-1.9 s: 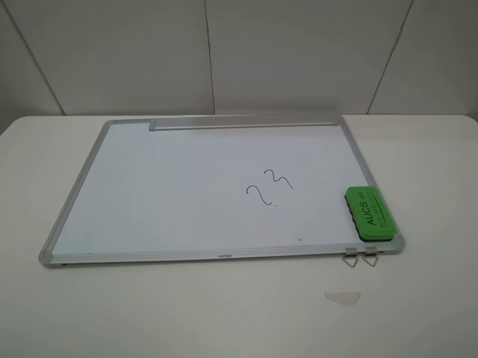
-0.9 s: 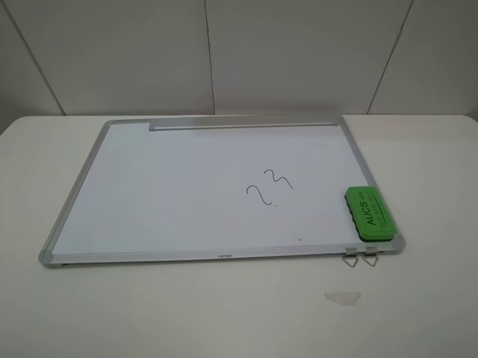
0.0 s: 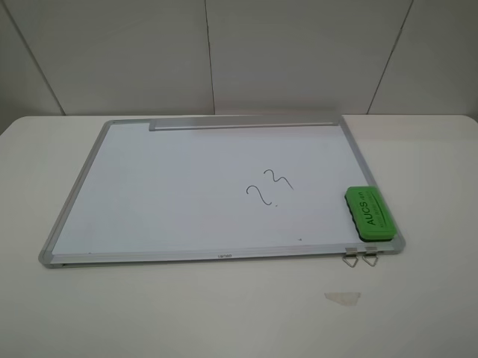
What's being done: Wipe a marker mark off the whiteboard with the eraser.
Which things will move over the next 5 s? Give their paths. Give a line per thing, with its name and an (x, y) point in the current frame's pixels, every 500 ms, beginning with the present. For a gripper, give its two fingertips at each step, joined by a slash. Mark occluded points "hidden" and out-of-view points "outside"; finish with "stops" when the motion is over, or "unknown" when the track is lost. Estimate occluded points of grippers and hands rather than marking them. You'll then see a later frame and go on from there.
green whiteboard eraser: (370, 213) (370, 213) (370, 213) (370, 213) (370, 213) (370, 213) (370, 213) (368, 212) (367, 211) (354, 197) (326, 166)
black robot gripper: outside (400, 158)/(466, 167) (374, 176)/(430, 179) (359, 199)/(407, 199) (352, 209)/(400, 207) (345, 210)/(394, 204) (343, 222)/(392, 217) (349, 214)/(385, 210) (350, 212)/(383, 208) (338, 198)/(370, 193) (311, 168)/(341, 162)

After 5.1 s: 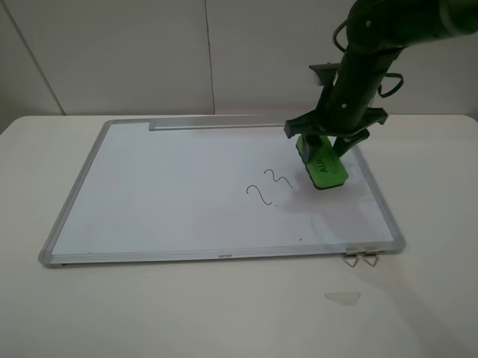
green whiteboard eraser: (322, 161) (283, 186) (281, 187) (287, 180) (293, 173) (299, 167) (254, 188) (226, 202) (273, 181) (313, 171) (341, 137)
black robot gripper: (307, 163)/(337, 157) (269, 190)/(296, 179) (267, 192)/(294, 180) (274, 185)/(300, 173) (280, 177)/(306, 166) (287, 170)/(312, 160) (242, 194)/(265, 179) (213, 209)/(236, 192) (260, 186)/(286, 174) (299, 175)/(326, 166) (323, 139)/(356, 134)

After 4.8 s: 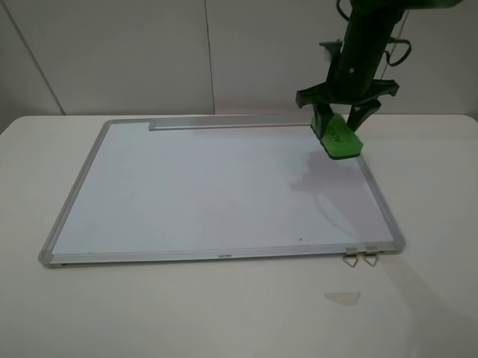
green whiteboard eraser: (337, 136) (348, 141) (358, 201) (358, 212) (358, 216) stops
black robot gripper: (320, 138)/(351, 132) (331, 143)/(365, 139) (340, 201)/(375, 199) (337, 203)/(381, 204) (366, 190)/(418, 189) (409, 181)/(462, 179) outside outside outside outside outside

